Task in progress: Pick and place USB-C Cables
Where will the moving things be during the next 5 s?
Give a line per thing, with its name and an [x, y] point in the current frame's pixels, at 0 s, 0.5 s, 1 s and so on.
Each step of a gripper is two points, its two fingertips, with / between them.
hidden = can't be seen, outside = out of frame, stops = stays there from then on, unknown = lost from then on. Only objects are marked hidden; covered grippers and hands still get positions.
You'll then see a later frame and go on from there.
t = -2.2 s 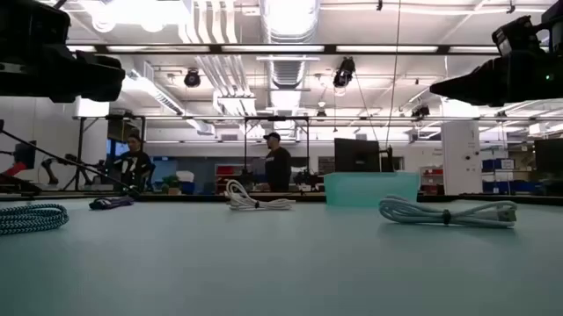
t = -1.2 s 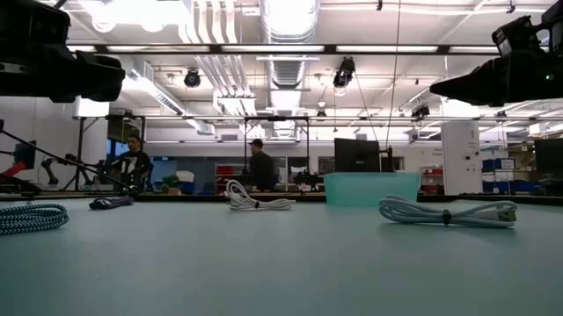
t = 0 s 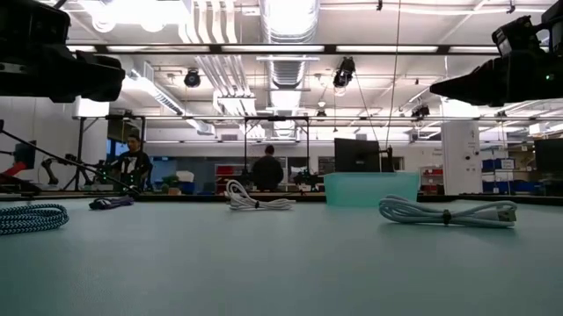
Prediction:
robot's left gripper: [119, 86]/[119, 86] [119, 86]/[119, 86] [124, 49]/[124, 49] [125, 32]/[125, 32] [124, 23]/[124, 23] [142, 31]/[142, 31] [161, 49]/[161, 49] [188, 30]/[188, 30] [223, 29]/[223, 29] [241, 73]/[241, 73] [245, 121]/[245, 121]
robot's right gripper: [434, 111]/[433, 111] [434, 111]/[433, 111] [434, 111]/[433, 111] [434, 111]/[433, 111] [434, 110]/[433, 111] [434, 92]/[433, 93] [434, 87]/[433, 88] [434, 84]/[434, 85] [436, 76]/[435, 77] [438, 64]/[437, 65] [439, 61]/[438, 62]

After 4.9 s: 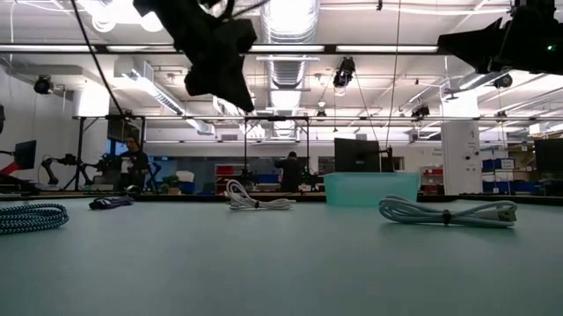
robot's left gripper: [249, 112]/[249, 112] [243, 134]/[243, 134] [250, 155]/[250, 155] [255, 159]/[254, 159] [272, 156]/[271, 157] [271, 167]/[271, 169] [262, 187]/[262, 189] [262, 201]/[263, 205] [260, 211]/[261, 215] [259, 213]/[260, 215] [263, 210]/[263, 210]

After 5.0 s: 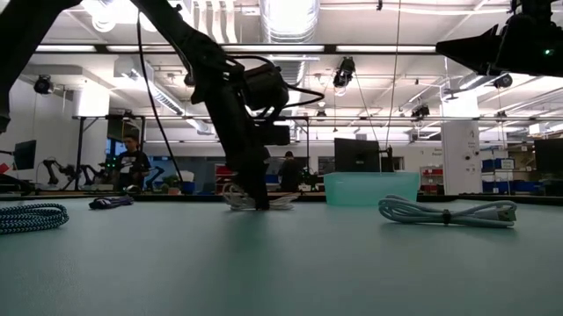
white coiled USB cable: [259, 199] [267, 193] [287, 167] [315, 111] [325, 80] [337, 57] [348, 34] [366, 50] [368, 90] [363, 117] [359, 129]
robot's left gripper: [263, 210]/[263, 210] [272, 197]/[272, 198] [295, 167]/[295, 167] [321, 112]/[322, 112] [327, 82]/[327, 82] [340, 63]/[340, 63] [353, 30]/[353, 30] [372, 36]/[372, 36] [371, 95]/[371, 95] [366, 112]/[366, 112] [363, 127]/[363, 127]
robot's right gripper: [437, 68]/[437, 68] [437, 67]/[437, 68] [437, 67]/[437, 68] [437, 67]/[437, 68] [438, 63]/[438, 64] [449, 31]/[449, 33] [454, 22]/[453, 25] stops

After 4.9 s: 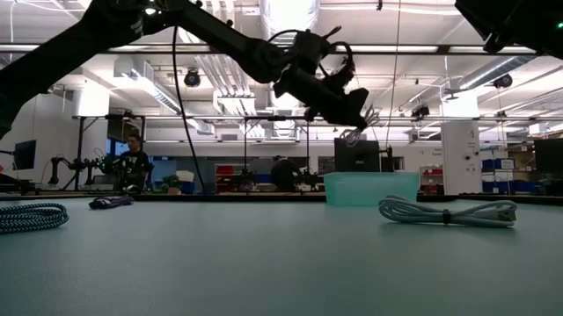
white coiled USB cable: [360, 126] [357, 140] [359, 136] [362, 140] [361, 140] [360, 142] [357, 147] [356, 150] [360, 162] hidden hidden
robot's left gripper: [363, 124]/[364, 124] [360, 137]/[360, 137] [362, 133]/[362, 133] [366, 133]/[366, 133] [365, 134]/[366, 134] [365, 137]/[365, 137] [361, 146]/[361, 146] [358, 146]/[359, 146] [357, 146]/[359, 146] [355, 146]/[358, 146] [353, 130]/[355, 129]

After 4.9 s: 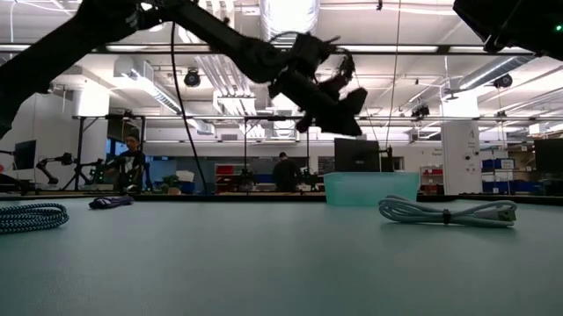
robot's left gripper: [356, 134]/[359, 133] [317, 119]/[319, 118] [266, 118]/[266, 117] [249, 90]/[249, 89] [203, 107]/[202, 105] [196, 112]/[196, 110] [196, 112]/[196, 110] [199, 113]/[198, 112] [198, 114]/[197, 113] [190, 126]/[189, 125] [190, 125]/[189, 124]
robot's right gripper: [453, 24]/[452, 27] [452, 26]/[451, 29] [449, 29]/[448, 33] [433, 41]/[432, 46] [396, 47]/[395, 52] [378, 56]/[376, 61] [384, 83]/[382, 90] [428, 148]/[425, 152] [454, 183]/[450, 183] [430, 205]/[421, 203] [418, 238]/[411, 233]

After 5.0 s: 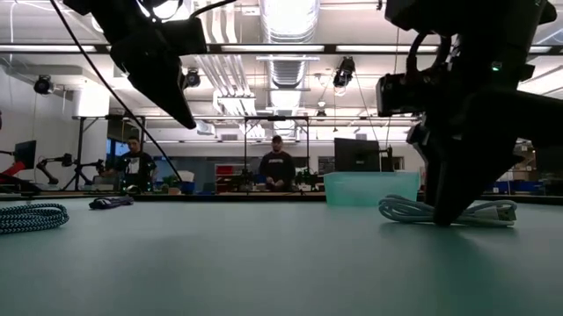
light blue coiled USB cable: [447, 212] [442, 211] [442, 208] [423, 164] [385, 123] [354, 93] [354, 105] [357, 127] [356, 154] [360, 172] hidden
robot's left gripper: [190, 125]/[189, 124] [190, 125]/[189, 124] [191, 124]/[190, 123] [204, 115]/[204, 114] [210, 111]/[210, 110] [214, 108]/[214, 107] [217, 105]/[217, 104] [223, 100]/[224, 97] [223, 99]/[223, 96] stops
robot's right gripper: [418, 238]/[411, 233] [409, 235]/[409, 234] [412, 227]/[411, 227] [397, 177]/[397, 177] [364, 129]/[364, 129] [344, 100]/[344, 100] [345, 114]/[345, 114] [352, 135]/[352, 135] [350, 164]/[350, 164] [351, 180]/[351, 180] [351, 189]/[351, 188]

